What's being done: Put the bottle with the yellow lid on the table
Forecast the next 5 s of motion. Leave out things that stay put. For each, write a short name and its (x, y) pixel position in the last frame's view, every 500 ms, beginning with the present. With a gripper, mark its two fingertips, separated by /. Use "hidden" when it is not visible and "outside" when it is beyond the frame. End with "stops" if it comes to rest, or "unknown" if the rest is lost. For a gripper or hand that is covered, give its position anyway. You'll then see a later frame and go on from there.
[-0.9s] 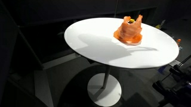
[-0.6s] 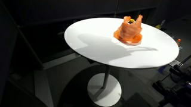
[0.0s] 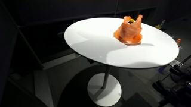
bottle with yellow lid: (130, 26) (130, 26) (130, 26) (130, 26) (130, 26) (130, 26) (130, 26) (130, 26) (132, 24) (136, 20) (140, 15)
black robot gripper: outside outside outside outside outside outside outside (130, 21)/(135, 22) (132, 19)/(137, 20) (136, 14)/(141, 15) (140, 10)/(145, 11)

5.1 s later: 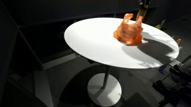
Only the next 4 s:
bottle with yellow lid: (141, 14) (147, 16) (153, 18) (154, 23) (155, 26) stops
black robot gripper: (141, 9)/(146, 10) (148, 11)/(153, 12) (154, 13)/(159, 14) (153, 18)/(160, 19) (152, 18)/(161, 20) (148, 10)/(160, 12) (145, 5)/(158, 6) outside outside

